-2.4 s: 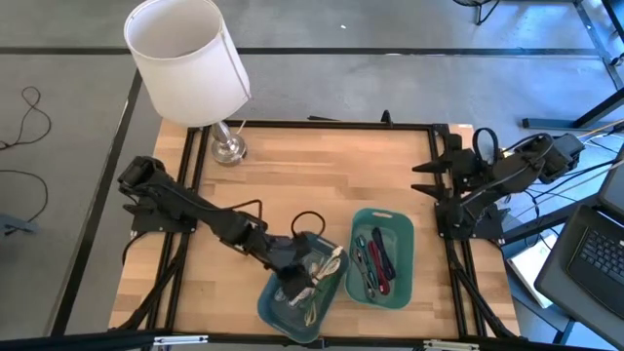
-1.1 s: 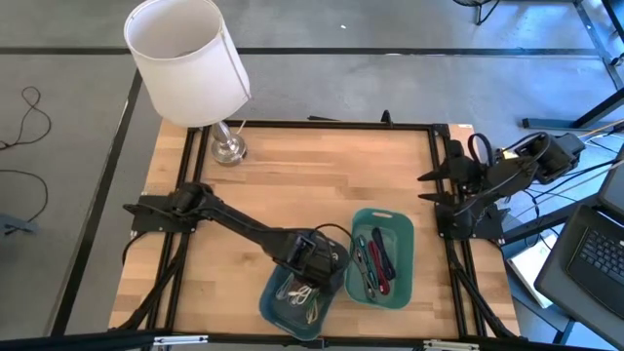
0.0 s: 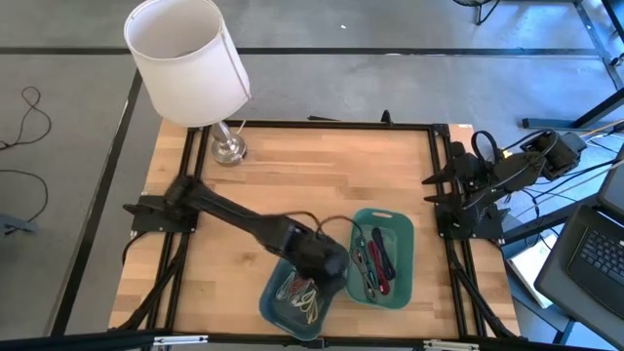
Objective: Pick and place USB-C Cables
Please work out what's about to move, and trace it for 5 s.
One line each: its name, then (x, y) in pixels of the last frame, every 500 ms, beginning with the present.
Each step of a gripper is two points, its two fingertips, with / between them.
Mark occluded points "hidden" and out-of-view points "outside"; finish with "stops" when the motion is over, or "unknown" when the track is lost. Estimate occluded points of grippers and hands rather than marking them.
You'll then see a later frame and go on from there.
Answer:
cream coiled cable: (312, 281) (312, 281) (312, 281) (312, 281) (312, 281) (312, 281) (312, 281) (312, 281) (312, 281) (320, 280) (326, 280)
blue plastic basket: (304, 285) (304, 285) (304, 285) (304, 285) (304, 285) (304, 285) (304, 285) (304, 285) (304, 285) (313, 284) (320, 283)
green plastic basket: (379, 258) (379, 258) (379, 258) (379, 260) (379, 263) (379, 265) (379, 274) (378, 283) (377, 290) (383, 290) (387, 290)
robot's left gripper: (320, 281)/(326, 288) (275, 225)/(278, 233) (233, 220)/(233, 220) (227, 204)/(227, 204) (229, 201)/(229, 201) (232, 204)/(232, 204) (235, 218)/(235, 218) (243, 242)/(243, 242) (258, 266)/(258, 266) (283, 280)/(283, 280) (285, 264)/(285, 265)
robot's right gripper: (424, 199)/(422, 184) (424, 213)/(423, 200) (410, 211)/(412, 206) (399, 186)/(399, 186) (383, 198)/(383, 198) (377, 213)/(377, 213) (377, 227)/(377, 227) (371, 221)/(371, 221) (370, 200)/(370, 200) (376, 192)/(376, 192) (379, 191)/(379, 191)

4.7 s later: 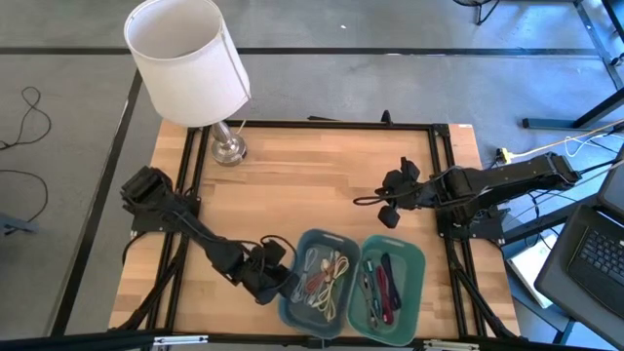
robot's left gripper: (291, 273)/(291, 273) (265, 248)/(265, 248) (266, 207)/(266, 207) (261, 168)/(261, 168) (199, 172)/(199, 172) (218, 188)/(218, 188) (247, 193)/(247, 193) (249, 184)/(249, 184) stops
robot's right gripper: (376, 192)/(376, 192) (384, 192)/(384, 192) (372, 185)/(372, 185) (347, 151)/(347, 151) (392, 163)/(392, 163) (386, 183)/(386, 183) (381, 191)/(381, 191) (384, 197)/(384, 196) (384, 197)/(384, 196) (385, 193)/(386, 191) (391, 186)/(391, 185)

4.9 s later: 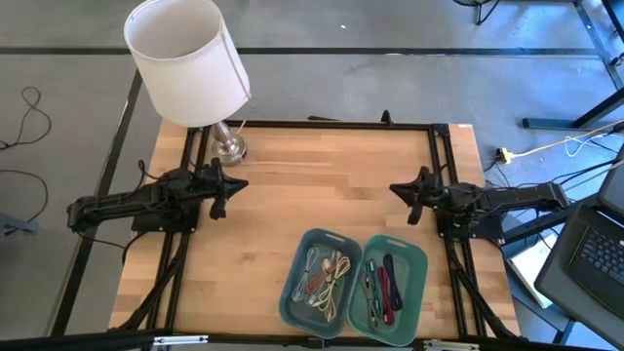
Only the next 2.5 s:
robot's right gripper: (390, 187)/(390, 186) (395, 183)/(395, 182) (394, 182)/(395, 181) (394, 183)/(395, 182) (392, 204)/(392, 202) (392, 204)/(392, 202)

